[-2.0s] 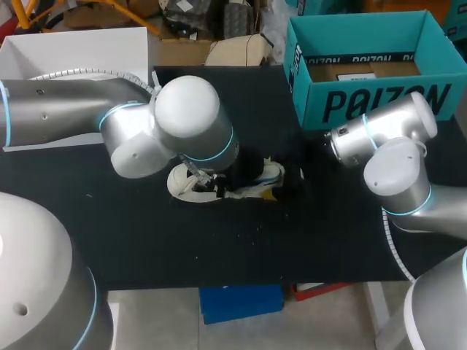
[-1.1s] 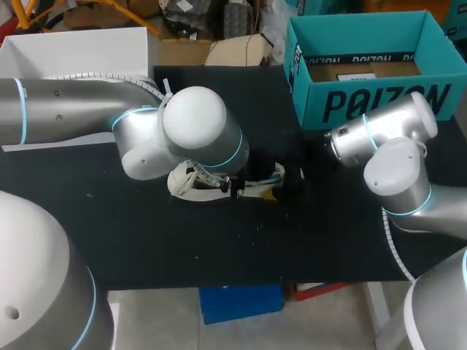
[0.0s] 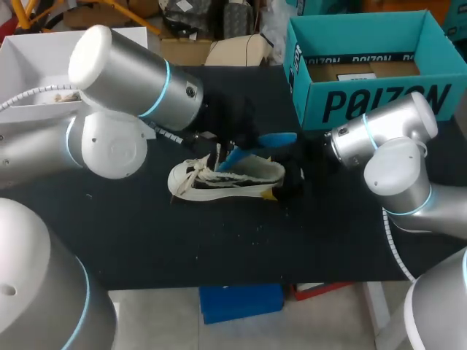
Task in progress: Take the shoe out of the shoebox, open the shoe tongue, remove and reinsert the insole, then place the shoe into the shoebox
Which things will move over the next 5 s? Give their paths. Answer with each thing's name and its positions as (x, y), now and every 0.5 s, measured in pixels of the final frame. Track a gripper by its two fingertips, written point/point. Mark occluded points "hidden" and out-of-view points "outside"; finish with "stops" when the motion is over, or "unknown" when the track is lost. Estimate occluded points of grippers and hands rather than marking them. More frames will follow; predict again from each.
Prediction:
blue and white insole: (252, 153) (254, 122) (259, 109) (264, 96) (277, 85) (296, 82) (306, 93) (305, 90) (303, 92) stops
robot's left gripper: (264, 142)/(264, 145) (270, 107)/(270, 110) (266, 104)/(266, 107) (276, 84)/(275, 86) (284, 58)/(284, 59) (298, 66)/(297, 68) (303, 73)/(302, 75) (297, 69)/(296, 71) (293, 72)/(292, 74) stops
robot's right gripper: (260, 195)/(260, 172) (260, 195)/(260, 172) (260, 195)/(260, 172) (260, 195)/(260, 172) (260, 195)/(260, 172) (260, 195)/(260, 172) (260, 195)/(260, 172) (260, 195)/(260, 172) (261, 195)/(261, 172) (274, 196)/(271, 170) (273, 193)/(271, 166)

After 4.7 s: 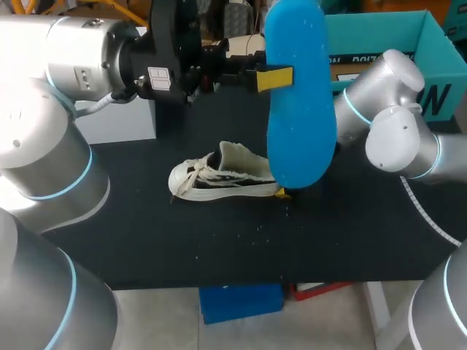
robot's right gripper: (276, 196)/(273, 170) (272, 194)/(269, 166) (269, 190)/(265, 163) (263, 188)/(260, 160) (259, 192)/(256, 164) (257, 188)/(252, 160) (265, 188)/(260, 159) (268, 193)/(263, 166) (270, 194)/(265, 167) (275, 174)/(267, 147) (264, 161)/(257, 138)

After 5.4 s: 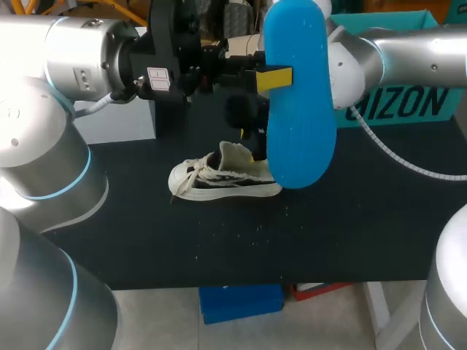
canvas sneaker: (226, 176) (226, 176) (225, 174) (230, 166) (235, 158) (239, 152) stops
robot's right gripper: (251, 163)/(244, 142) (238, 166)/(233, 147) (234, 163)/(233, 158) (233, 161)/(233, 160) (242, 145)/(242, 144) (252, 143)/(253, 142) (251, 140)/(252, 140) (251, 153)/(252, 153) (234, 145)/(258, 145) (233, 130)/(265, 134) (244, 112)/(270, 128)

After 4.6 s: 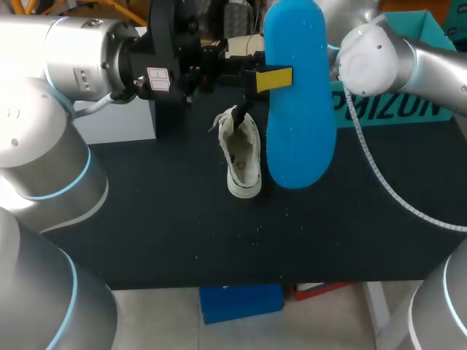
blue and white insole: (301, 93) (301, 93) (301, 93) (301, 93) (300, 93) (300, 93) (285, 114) (272, 122) (272, 152) (269, 170) (267, 181)
robot's left gripper: (291, 72)/(290, 74) (291, 72)/(290, 74) (291, 72)/(290, 74) (291, 72)/(290, 74) (291, 72)/(290, 74) (291, 72)/(290, 74) (286, 102)/(285, 105) (270, 114)/(270, 117) (275, 149)/(274, 153) (268, 170)/(268, 173) (265, 175)/(264, 178)
robot's right gripper: (234, 129)/(265, 134) (246, 110)/(271, 128) (260, 102)/(273, 128) (271, 101)/(272, 129) stops

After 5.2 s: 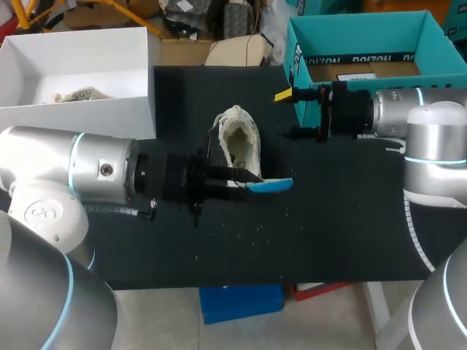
blue and white insole: (268, 185) (256, 187) (246, 186) (241, 176) (239, 162) (243, 149) (246, 137) (247, 132) stops
robot's left gripper: (267, 183)/(266, 186) (253, 202)/(253, 204) (249, 196)/(248, 199) (235, 196)/(235, 197) (241, 173)/(240, 174) (245, 148)/(245, 150) (245, 147)/(245, 149) (245, 147)/(245, 148) (245, 147)/(244, 149) (228, 140)/(215, 158) (239, 130)/(211, 150)
robot's right gripper: (274, 100)/(275, 128) (274, 100)/(275, 128) (274, 100)/(275, 128) (274, 100)/(275, 128) (274, 100)/(275, 128) (274, 100)/(275, 128) (262, 106)/(265, 131) (247, 121)/(249, 133) (250, 121)/(250, 122) stops

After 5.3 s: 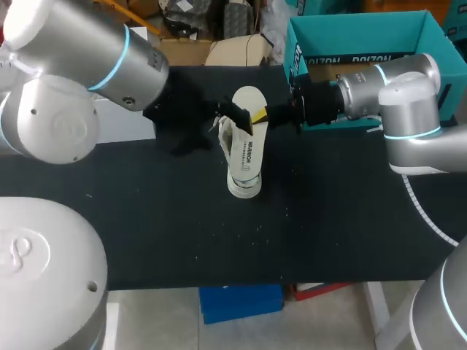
robot's left gripper: (252, 132)/(217, 146) (255, 135)/(213, 142) (261, 132)/(218, 137) (256, 111)/(215, 116) (254, 81)/(215, 85) (260, 64)/(223, 67) (270, 70)/(232, 75) (265, 105)/(225, 110) (260, 140)/(218, 145) (238, 141)/(200, 154) (223, 138)/(194, 161)

